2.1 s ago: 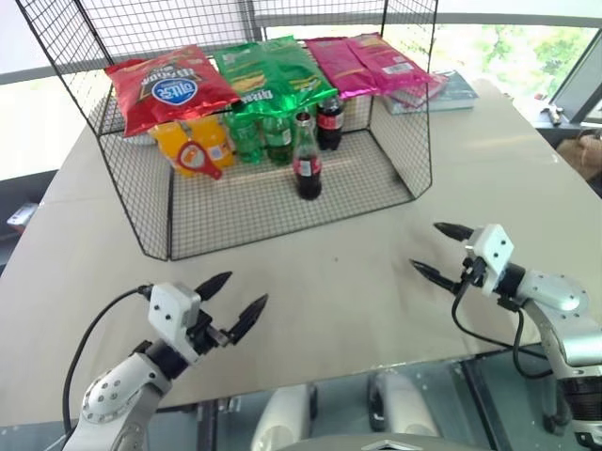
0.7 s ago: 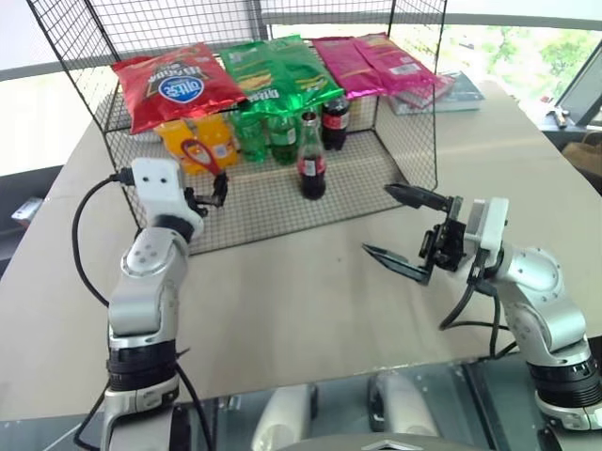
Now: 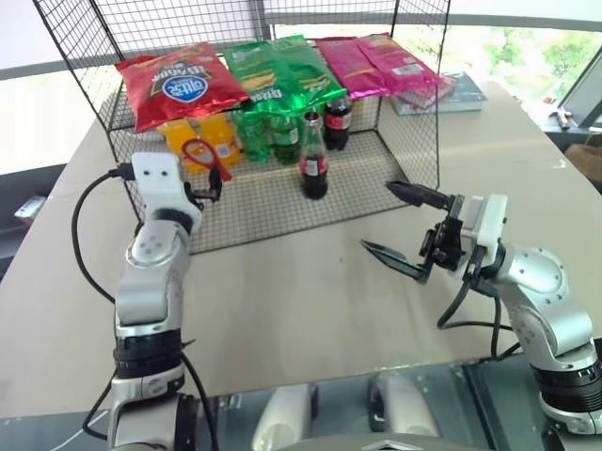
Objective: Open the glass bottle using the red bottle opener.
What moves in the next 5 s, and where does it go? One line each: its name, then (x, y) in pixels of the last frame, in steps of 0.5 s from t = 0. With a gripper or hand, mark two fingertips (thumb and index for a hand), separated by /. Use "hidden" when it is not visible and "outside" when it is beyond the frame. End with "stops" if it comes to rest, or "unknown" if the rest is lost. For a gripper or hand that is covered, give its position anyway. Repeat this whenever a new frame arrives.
red bottle opener: (205, 158) (212, 157) (218, 154) (220, 154) (222, 152) (221, 154) (229, 157) (283, 192) (292, 200) (301, 207) (329, 217)
hammer: (563, 118) (562, 116) (564, 118) (563, 118) (560, 116) (561, 116) (557, 115) stops
left gripper: (188, 166)/(215, 167) (208, 157)/(215, 158) (223, 158)/(229, 160) (229, 158)/(233, 162) (232, 155)/(236, 160) (231, 157)/(235, 162) (240, 160)/(243, 164) (294, 199)/(297, 203) (303, 210)/(306, 215) (304, 216)/(309, 222) (279, 218)/(292, 235)
right gripper: (359, 240)/(385, 183) (365, 244)/(390, 190) (367, 247)/(392, 195) (363, 251)/(388, 206) (363, 259)/(388, 215) (361, 263)/(383, 220) (349, 258)/(368, 217) (309, 233)/(326, 206) (304, 232)/(318, 214) (311, 240)/(320, 228) (335, 245)/(342, 236)
human hand: outside outside (573, 85)/(575, 77) (560, 82)/(560, 76) (556, 81)/(556, 76) (557, 85)/(557, 78) (548, 89)/(552, 79) (534, 97)/(543, 89) (534, 100)/(549, 81) (544, 100)/(560, 87) (552, 120)/(556, 116)

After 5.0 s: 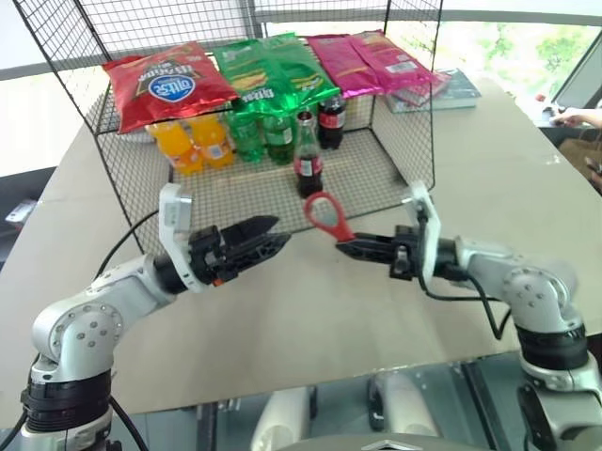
red bottle opener: (329, 217) (360, 210) (379, 202) (381, 198) (380, 191) (380, 184) (363, 201) (364, 195) (364, 192) (363, 191) (358, 188)
glass cola bottle: (308, 161) (311, 159) (313, 158) (324, 178) (333, 202) (341, 226) stops
bottle cap: (304, 116) (308, 114) (311, 113) (324, 136) (334, 162) (345, 189) (338, 192) (343, 188) (343, 186) (340, 183) (338, 183)
hammer: (554, 114) hidden hidden hidden hidden (561, 120) (569, 113) (576, 106) (569, 113) (566, 111) (561, 111)
left gripper: (279, 218)/(292, 235) (284, 182)/(307, 193) (303, 151)/(332, 156) (316, 168)/(341, 180) (327, 186)/(350, 208) (338, 204)/(358, 236) (337, 203)/(359, 230) (340, 201)/(360, 227) (342, 199)/(363, 225) stops
right gripper: (335, 245)/(342, 236) (363, 236)/(372, 228) (381, 227)/(390, 221) (383, 220)/(393, 213) (384, 210)/(393, 202) (386, 200)/(394, 192) (373, 214)/(380, 205) (373, 210)/(380, 199) (374, 207)/(380, 196) (374, 206)/(381, 195) (369, 205)/(376, 192)
human hand: (552, 120)/(556, 116) outside outside outside outside (563, 128)/(555, 137) (568, 128)/(561, 133) (581, 110)/(573, 116) (573, 115)/(567, 119) (572, 114)/(565, 118) (567, 116)/(561, 119)

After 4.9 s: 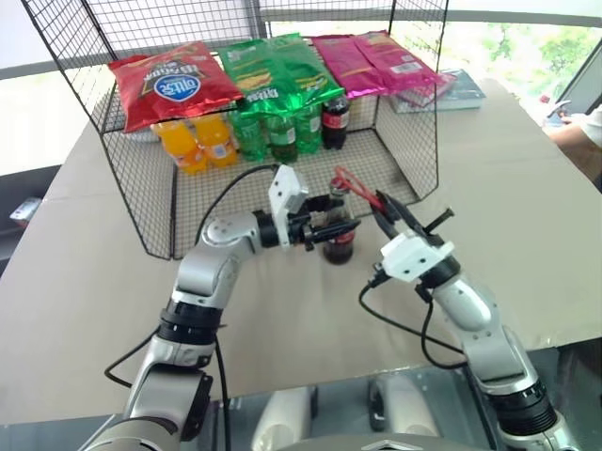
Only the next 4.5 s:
red bottle opener: (358, 187) (356, 193) (354, 194) (358, 196) (366, 195) (403, 224) (409, 251) (406, 251) stops
bottle cap: (339, 182) (336, 184) (340, 189) (344, 192) (359, 210) (431, 304) (428, 288) (431, 288) stops
left gripper: (343, 199)/(361, 222) (343, 201)/(360, 222) (344, 205)/(362, 226) (347, 208)/(364, 230) (348, 208)/(366, 229) (347, 207)/(367, 229) (349, 210)/(372, 232) (347, 205)/(375, 239) (301, 232)/(331, 266) (251, 271)/(282, 297)
right gripper: (370, 204)/(376, 191) (367, 209)/(374, 196) (368, 209)/(372, 195) (380, 206)/(380, 189) (387, 201)/(386, 186) (408, 240)/(416, 234) (395, 260)/(422, 251) (404, 241)/(439, 220) (427, 257)/(460, 229) (458, 281)/(486, 250)

